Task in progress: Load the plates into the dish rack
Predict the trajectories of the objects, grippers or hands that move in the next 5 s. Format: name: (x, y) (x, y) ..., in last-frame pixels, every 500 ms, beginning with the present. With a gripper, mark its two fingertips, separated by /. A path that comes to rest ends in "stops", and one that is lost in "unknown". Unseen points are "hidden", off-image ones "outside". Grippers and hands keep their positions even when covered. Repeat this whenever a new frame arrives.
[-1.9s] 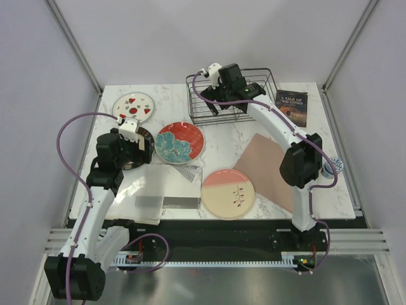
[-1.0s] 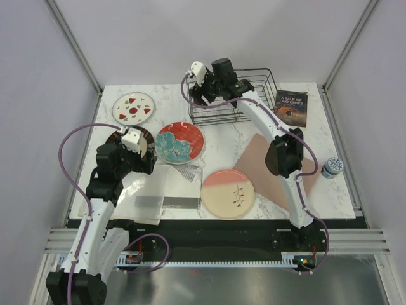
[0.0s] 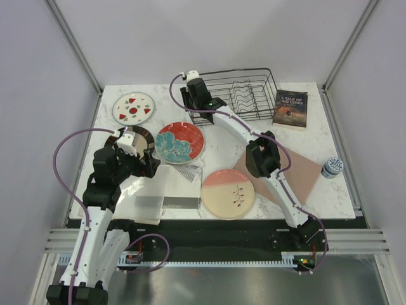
black wire dish rack: (233, 97) (233, 95) (235, 96) (233, 104) (233, 109) (238, 108) (238, 107) (246, 115) (250, 121) (246, 122) (246, 122)
robot's left gripper: (140, 155)/(159, 160) (141, 155)/(159, 159) (140, 153)/(159, 158) (143, 151)/(161, 156) (146, 149)/(163, 154) (147, 153)/(164, 157) (148, 154)/(164, 160) (149, 156)/(165, 162) (150, 157)/(166, 163) stops
robot's right gripper: (186, 104)/(192, 101) (189, 102)/(189, 102) (192, 103)/(192, 103) (203, 105)/(203, 105) (223, 136)/(223, 136) (241, 133)/(241, 133) (241, 139)/(241, 139) (228, 140)/(228, 140) (227, 134)/(225, 125) (237, 146)/(232, 136) (235, 162)/(232, 155)

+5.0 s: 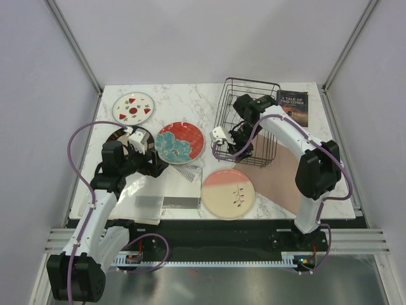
black wire dish rack: (246, 122) (246, 122) (245, 121) (241, 120) (221, 112) (219, 106) (221, 105) (224, 104) stops
red plate with teal flower: (180, 143) (180, 143) (180, 143) (180, 143) (175, 144) (171, 140) stops
dark-rimmed beige plate: (129, 147) (129, 147) (129, 147) (129, 147) (125, 148) (121, 148) stops
robot's left gripper: (152, 157)/(167, 163) (152, 157)/(168, 163) (154, 156)/(169, 163) (154, 156)/(169, 163) (154, 155)/(169, 162) (154, 155)/(169, 161) (155, 155)/(170, 162) (156, 155)/(171, 162) (181, 163)/(194, 171) (190, 168)/(202, 176) (189, 175)/(198, 180)
robot's right gripper: (235, 162)/(232, 155) (235, 162)/(233, 155) (238, 159)/(237, 150) (237, 158)/(237, 158) (223, 151)/(223, 151) (214, 138)/(214, 138) (216, 136)/(216, 136) (223, 138)/(224, 130) (250, 124)/(261, 114) (250, 173)/(259, 173) (246, 180)/(253, 182)

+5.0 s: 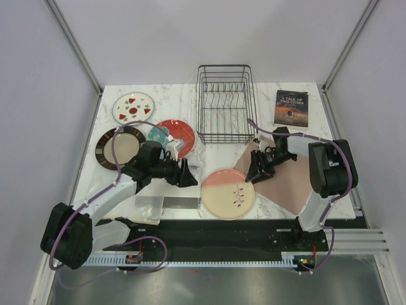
pink and cream plate: (228, 194) (226, 195) (229, 188) (230, 185) (230, 187) (231, 188) (229, 191) (229, 190) (228, 189) (231, 121) (249, 59)
robot's left gripper: (189, 178)/(197, 182) (189, 183)/(198, 185) (188, 170)/(200, 174) (196, 174)/(204, 178) (200, 178)/(207, 181) (209, 176)/(211, 177) (210, 177)/(210, 177) (211, 174)/(211, 174) (211, 172)/(212, 173) (185, 133)/(194, 141) (177, 135)/(188, 140)
robot's right gripper: (246, 181)/(252, 182) (247, 184)/(247, 184) (252, 176)/(252, 176) (251, 172)/(251, 172) (252, 173)/(252, 173) (252, 173)/(252, 173) (248, 180)/(251, 180) (245, 183)/(247, 183) (243, 184)/(244, 183) (249, 124)/(250, 123) (259, 64)/(261, 64)

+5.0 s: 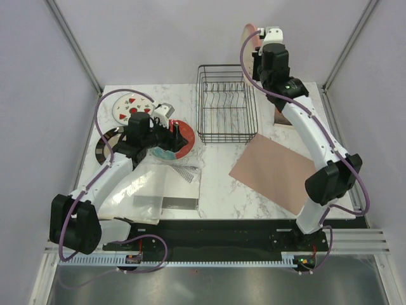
pink and cream plate: (251, 55) hidden hidden hidden (246, 85) stops
robot's left gripper: (177, 136)/(188, 141) (175, 141)/(186, 146) (172, 142)/(183, 147) (168, 144)/(180, 149) (139, 134)/(154, 136) (143, 125)/(154, 127) (143, 125)/(152, 126) (149, 130)/(155, 130) (154, 134)/(157, 134) (158, 134)/(158, 134) (152, 121)/(152, 121)
robot's right gripper: (258, 64)/(261, 64) (255, 69)/(257, 69) (247, 79)/(249, 79) (239, 88)/(246, 87) (239, 74)/(253, 73) (220, 117)/(233, 114) (223, 114)/(237, 110) (224, 115)/(240, 112) (226, 117)/(241, 114) (225, 117)/(240, 115) (211, 114)/(221, 110)

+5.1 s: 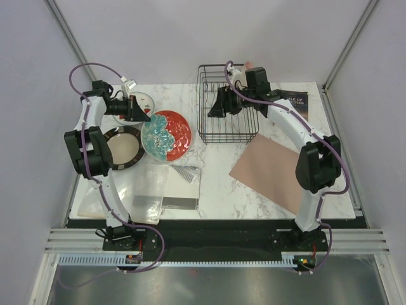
red plate with teal flower: (166, 136) (164, 139) (163, 141) (162, 144) (164, 145) (176, 120) (199, 70) (225, 69) (233, 76) (233, 82) hidden
robot's left gripper: (150, 119)/(150, 119) (149, 122)/(149, 122) (147, 123)/(147, 123) (152, 125)/(152, 125) (152, 125)/(153, 126) (128, 96)/(147, 111) (130, 101)/(149, 112) (132, 107)/(151, 118) (133, 110)/(151, 120) (133, 111)/(152, 121) (125, 120)/(145, 124)
robot's right gripper: (209, 115)/(219, 112) (188, 124)/(192, 109) (181, 127)/(182, 110) (170, 135)/(171, 120) (173, 132)/(173, 132) (190, 110)/(190, 110) (222, 51)/(222, 51) (234, 66)/(234, 66) (240, 70)/(240, 70) (239, 78)/(239, 78) (235, 72)/(246, 71)

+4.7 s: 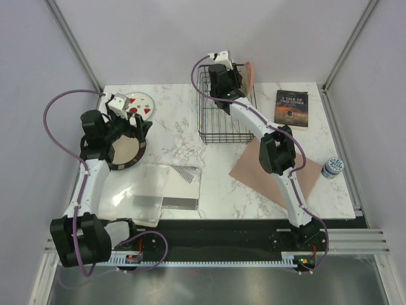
dark-rimmed beige plate: (121, 148) (121, 148) (121, 148) (121, 148) (121, 148) (120, 148) (118, 147) (127, 136) (134, 124) (154, 106) (169, 101)
robot's left gripper: (133, 114)/(151, 122) (112, 124)/(133, 125) (96, 141)/(118, 138) (96, 145)/(120, 141) (99, 148)/(123, 145) (101, 152)/(126, 150) (102, 156)/(127, 153) (99, 150)/(124, 148) (93, 137)/(120, 138) (97, 109)/(121, 117) (127, 108)/(137, 117)
robot's right gripper: (236, 77)/(242, 76) (226, 71)/(243, 68) (164, 102)/(171, 96) (141, 140)/(149, 139) (144, 145)/(152, 144) (139, 150)/(146, 150) (139, 144)/(139, 144) (148, 131)/(148, 131) (153, 116)/(153, 116) (168, 90)/(168, 90) (191, 82)/(191, 82)

